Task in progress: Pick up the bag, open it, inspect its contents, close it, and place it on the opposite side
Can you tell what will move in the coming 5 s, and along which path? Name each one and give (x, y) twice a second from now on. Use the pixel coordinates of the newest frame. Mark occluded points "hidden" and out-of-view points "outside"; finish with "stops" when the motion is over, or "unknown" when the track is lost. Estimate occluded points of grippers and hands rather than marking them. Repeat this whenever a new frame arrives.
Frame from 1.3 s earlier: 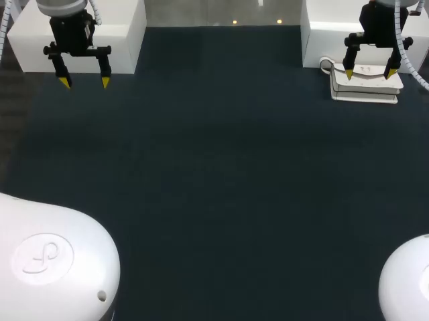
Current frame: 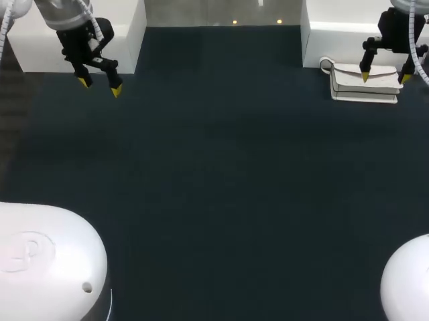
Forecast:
white handbag: (365, 83) (365, 83) (365, 83) (365, 83) (365, 83) (365, 83) (365, 83) (364, 83) (364, 83) (359, 86) (347, 92)
robot's left gripper: (102, 85) (115, 90) (126, 95) (137, 94) (143, 93) stops
robot's right gripper: (384, 78) (397, 81) (403, 84) (404, 83) (405, 82) (410, 79) (406, 79) (402, 77) (398, 78) (396, 79) (387, 81)

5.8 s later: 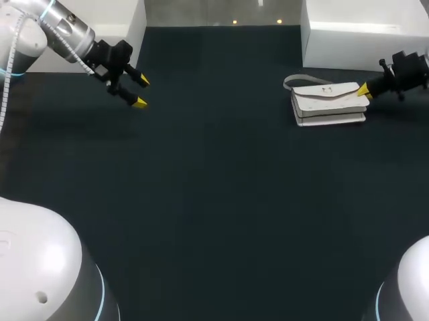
white handbag: (328, 103) (323, 107) (318, 110) (303, 113) (288, 115) (273, 118) (273, 118) (273, 118) (272, 118) (264, 118) (248, 118)
robot's right gripper: (362, 95) (355, 101) (352, 104) (339, 113) (319, 116) (307, 116) (310, 115) (312, 116) (308, 116) (300, 116) (279, 119)

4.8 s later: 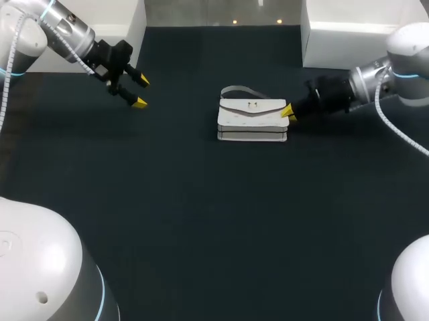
white handbag: (253, 118) (241, 118) (230, 118) (219, 117) (213, 116) stops
robot's left gripper: (143, 92) (143, 92) (143, 92) (143, 92) (143, 92) (143, 92) (143, 92) (143, 92) (143, 92) (150, 86) (161, 87)
robot's right gripper: (287, 116) (266, 121) (264, 119) (251, 111) (245, 112) (245, 111) (257, 100) (255, 94) (252, 92) (248, 98) (249, 106)

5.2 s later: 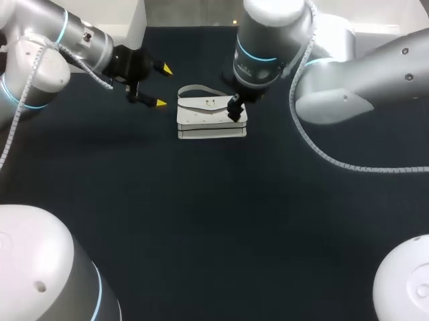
robot's left gripper: (164, 87) (169, 90) (171, 89) (181, 92) (185, 94) (185, 94) (186, 95) (187, 96) (188, 96) (192, 102) (193, 102)
robot's right gripper: (248, 105) (241, 110) (239, 119) (237, 119) (235, 118) (235, 118) (234, 120) stops

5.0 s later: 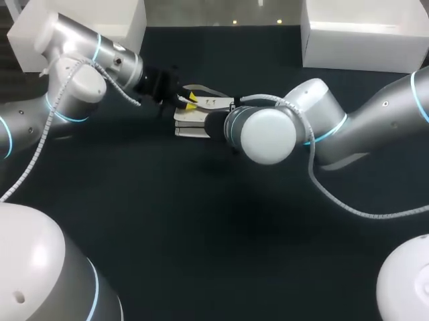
robot's left gripper: (193, 102) (192, 101) (193, 102) (197, 102) (195, 89) (193, 83) (194, 87) (196, 92) (197, 90) (198, 89) (198, 84)

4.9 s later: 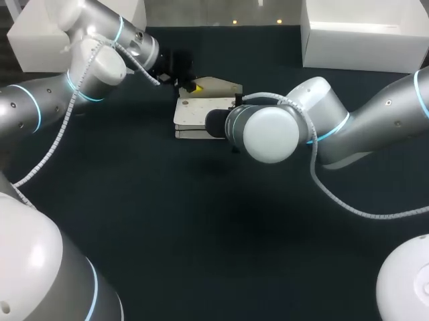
white handbag: (209, 109) (208, 103) (204, 99) (204, 97) (204, 95) (204, 92) (204, 92) (204, 92) (205, 89) (207, 86) (207, 86)
robot's left gripper: (199, 86) (197, 76) (193, 69) (191, 67) (191, 64) (190, 59) stops
robot's right gripper: (231, 119) (236, 111) (232, 104) (229, 96) (226, 84) (223, 79) (222, 79) (219, 86) (222, 92) (224, 87) (223, 95)

